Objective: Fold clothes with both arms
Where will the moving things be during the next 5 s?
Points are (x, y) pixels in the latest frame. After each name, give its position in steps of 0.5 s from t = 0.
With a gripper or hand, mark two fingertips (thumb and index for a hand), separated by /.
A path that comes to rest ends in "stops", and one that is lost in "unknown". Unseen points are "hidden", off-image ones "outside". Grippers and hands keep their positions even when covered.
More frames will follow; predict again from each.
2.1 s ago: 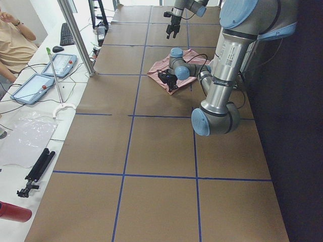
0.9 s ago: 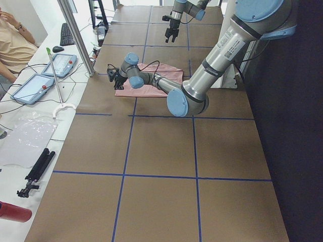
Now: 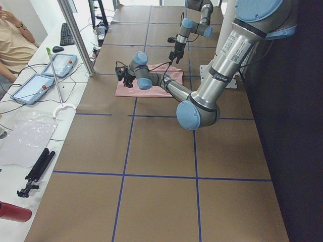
person's hand: (2, 16)/(1, 11) (8, 18)/(6, 13) (12, 19)/(10, 15) (13, 20)/(11, 16) (12, 16)/(11, 11) (10, 8)/(11, 2) (7, 10)/(7, 5) (4, 14)/(2, 9) (3, 16)/(0, 11) (3, 16)/(0, 10) (2, 14)/(2, 8)
robot's left gripper: (125, 86)/(124, 84) (128, 86)/(128, 83) (129, 85)/(128, 82) (129, 85)/(128, 82) (129, 84)/(128, 81) (151, 79)/(149, 76) (172, 91)/(169, 88) (178, 94)/(175, 90) (184, 98)/(180, 94) (186, 98)/(183, 95) (184, 95)/(184, 95)
robot's right gripper: (170, 66)/(176, 64) (170, 69)/(176, 67) (172, 70)/(177, 68) (173, 71)/(177, 69) (175, 70)/(175, 70) (175, 68)/(175, 68) stops

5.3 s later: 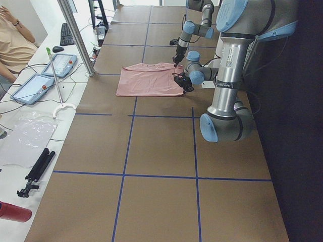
pink shirt: (151, 80) (155, 78) (153, 78) (148, 78) (144, 78) (140, 78) stops
person's hand: (1, 13)/(2, 7) (1, 13)/(4, 6) (2, 13)/(5, 6) (1, 14)/(5, 8) (1, 16)/(3, 10) (1, 18)/(1, 12) (1, 18)/(0, 13) stops
robot's left gripper: (185, 92)/(184, 92) (187, 78)/(187, 78) (169, 71)/(169, 71) (148, 78)/(148, 77) (135, 82)/(135, 82) (128, 89)/(128, 88) (123, 94)/(121, 88) (127, 83)/(124, 71) (138, 80)/(136, 68) (130, 98)/(133, 86) (123, 131)/(132, 118)
robot's right gripper: (175, 67)/(176, 67) (179, 59)/(179, 59) (166, 56)/(167, 56) (145, 61)/(145, 61) (133, 64)/(134, 64) (129, 64)/(129, 64) (118, 59)/(124, 59) (118, 54)/(127, 54) (128, 42)/(135, 42) (136, 23)/(140, 22) (146, 10)/(146, 7)

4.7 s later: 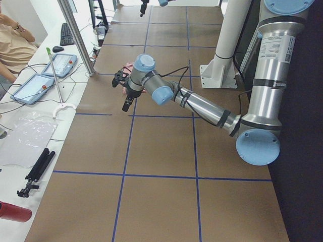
person's hand: (1, 20)/(0, 15) (2, 20)/(0, 16) (2, 21)/(0, 16) (2, 20)/(0, 16) (2, 20)/(0, 15) (3, 18)/(1, 14) (5, 16)/(3, 11) (7, 13)/(5, 8) (3, 17)/(1, 12) stops
robot's left gripper: (125, 110)/(131, 98) (124, 144)/(135, 130) (139, 163)/(149, 147) (153, 166)/(160, 149) (154, 161)/(162, 145) (155, 164)/(162, 147) (158, 168)/(164, 152) (154, 172)/(160, 155) stops
robot's right gripper: (141, 18)/(143, 16) (148, 6)/(148, 3) (156, 5)/(155, 0) (160, 7)/(159, 3) (160, 9)/(159, 5) stops

